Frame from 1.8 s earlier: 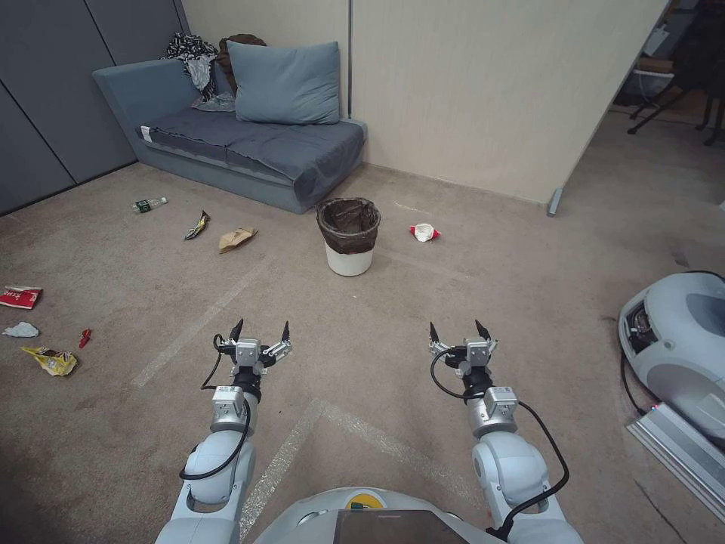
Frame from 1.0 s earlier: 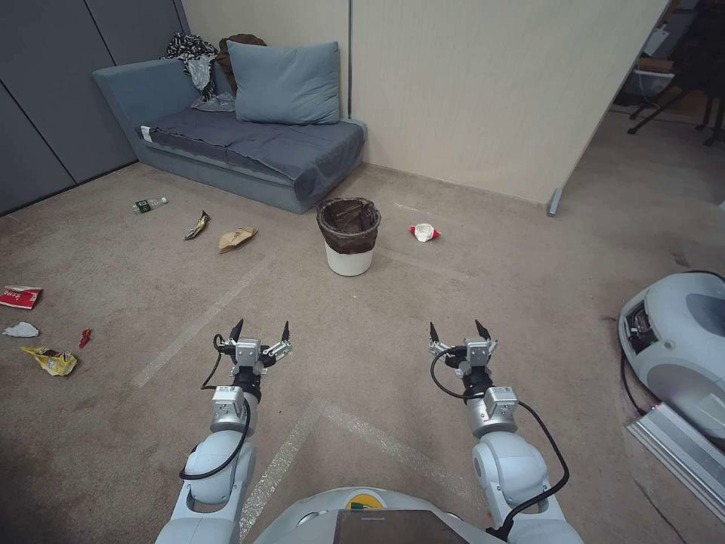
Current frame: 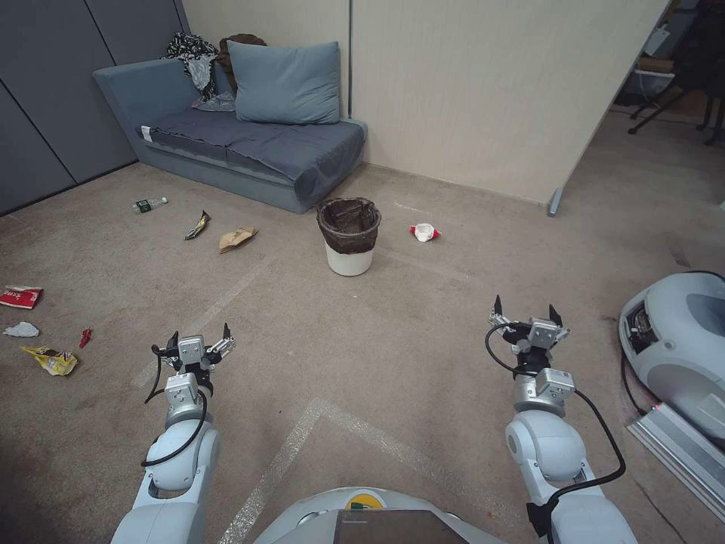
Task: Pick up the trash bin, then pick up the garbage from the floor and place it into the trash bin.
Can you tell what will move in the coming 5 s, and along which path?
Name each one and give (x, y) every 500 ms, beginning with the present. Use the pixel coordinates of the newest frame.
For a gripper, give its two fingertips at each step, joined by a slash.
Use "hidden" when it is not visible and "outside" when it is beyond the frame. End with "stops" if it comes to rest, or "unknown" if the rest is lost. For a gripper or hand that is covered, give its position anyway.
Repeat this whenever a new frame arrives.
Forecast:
white trash bin with black liner: (349, 236) (349, 236) (349, 236) (349, 236) (349, 237) (349, 243) (349, 253) (349, 267) (348, 296) (348, 324) (349, 351)
crushed red and white paper cup: (425, 232) (425, 232) (425, 232) (425, 232) (425, 234) (427, 239) (430, 247) (433, 259) (440, 282) (447, 304) (454, 325)

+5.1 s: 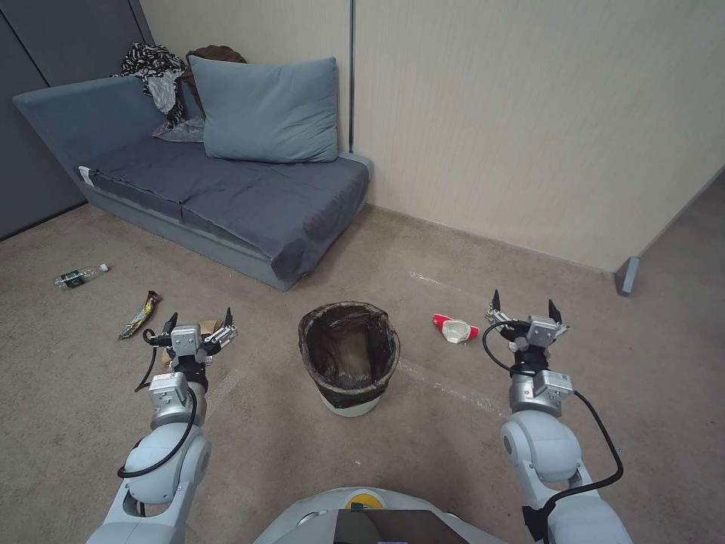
robot's left gripper: (172, 326)/(224, 316) (173, 315)/(226, 307) (203, 292)/(254, 294) (232, 280)/(279, 289) (283, 308)/(321, 318) (289, 300)/(327, 312) (294, 304)/(330, 316) (292, 315)/(328, 325) (298, 321)/(333, 328) stops
robot's right gripper: (549, 301)/(497, 291) (551, 300)/(499, 290) (554, 303)/(502, 292) (555, 307)/(503, 295) (559, 314)/(508, 301) (562, 314)/(511, 300) (562, 314)/(510, 299) (557, 315)/(507, 301) stops

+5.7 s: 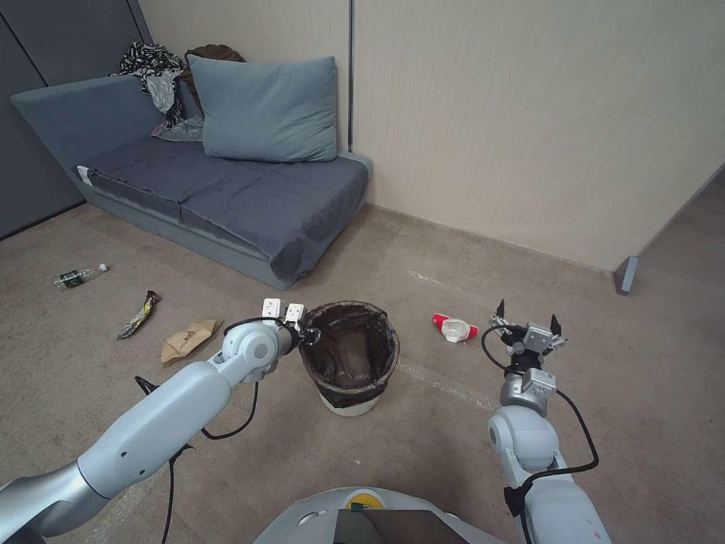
robot's left gripper: (311, 328)/(328, 329) (316, 330)/(318, 330) (315, 331)/(317, 331) (313, 329)/(315, 329) (309, 324)/(311, 324) (314, 324)/(316, 324) (309, 318)/(312, 319) (309, 315)/(312, 315) stops

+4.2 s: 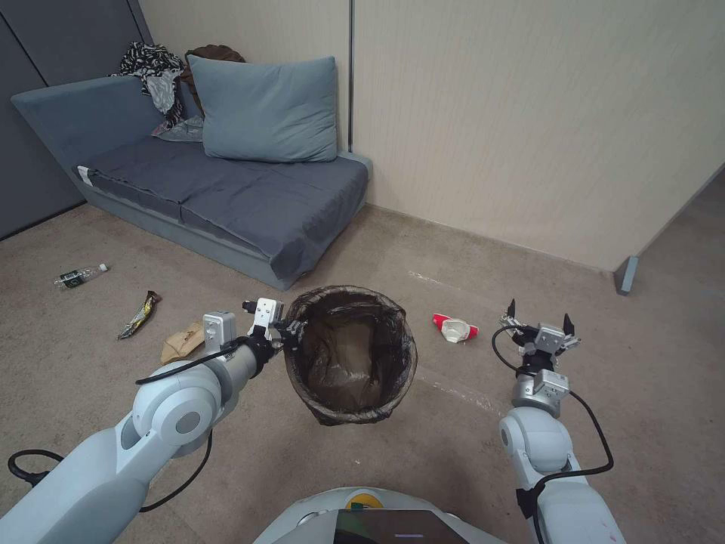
crushed red and white paper cup: (455, 329) (458, 335) (461, 346) (465, 359) (470, 374) (472, 380) stops
robot's right gripper: (568, 314)/(517, 299) (569, 315)/(517, 299) (569, 314)/(518, 299) (568, 314)/(516, 299) (567, 314)/(516, 299) (574, 308)/(521, 296) (585, 292)/(533, 296) (561, 297)/(520, 312) (527, 323)/(497, 346) (531, 343)/(506, 369) (515, 346)/(493, 372)

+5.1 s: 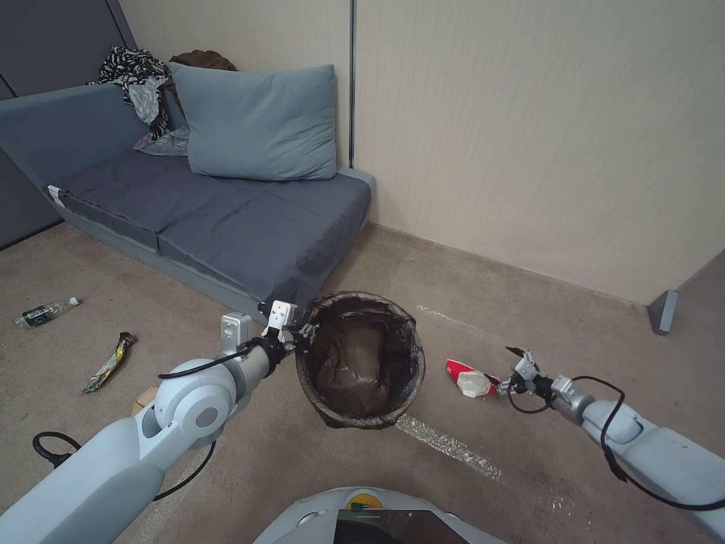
crushed red and white paper cup: (472, 380) (472, 380) (470, 380) (467, 379) (466, 377) (466, 372) (472, 331) (482, 266) (479, 218) (424, 235) (399, 272)
robot's right gripper: (512, 347)/(490, 373) (493, 356)/(473, 381) (481, 359)/(462, 383) (478, 362)/(458, 385) (464, 369)/(456, 380) (460, 374)/(460, 374) (473, 339)/(473, 339) (502, 266)/(501, 266) (478, 209)/(478, 209) (444, 215)/(444, 215) (397, 267)/(397, 267)

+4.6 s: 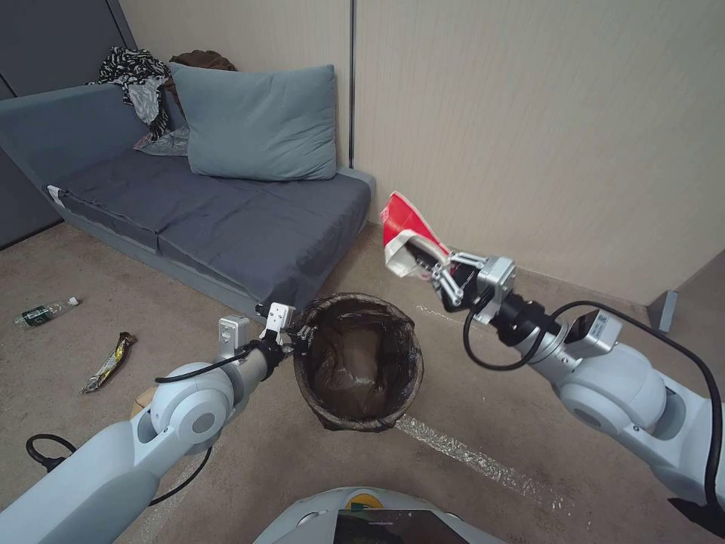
crushed red and white paper cup: (413, 238) (395, 280) (377, 322) (373, 338) (359, 343) (356, 368) (365, 386) (369, 384) (365, 383) (361, 382) (359, 382)
robot's right gripper: (436, 220)/(436, 221) (389, 282)/(389, 283) (373, 328)/(373, 328) (368, 346)/(367, 346) (354, 352)/(354, 352) (358, 339)/(348, 361) (368, 327)/(345, 378) (380, 315)/(355, 367) (462, 223)/(416, 246) (543, 260)/(486, 264) (560, 276)/(500, 275)

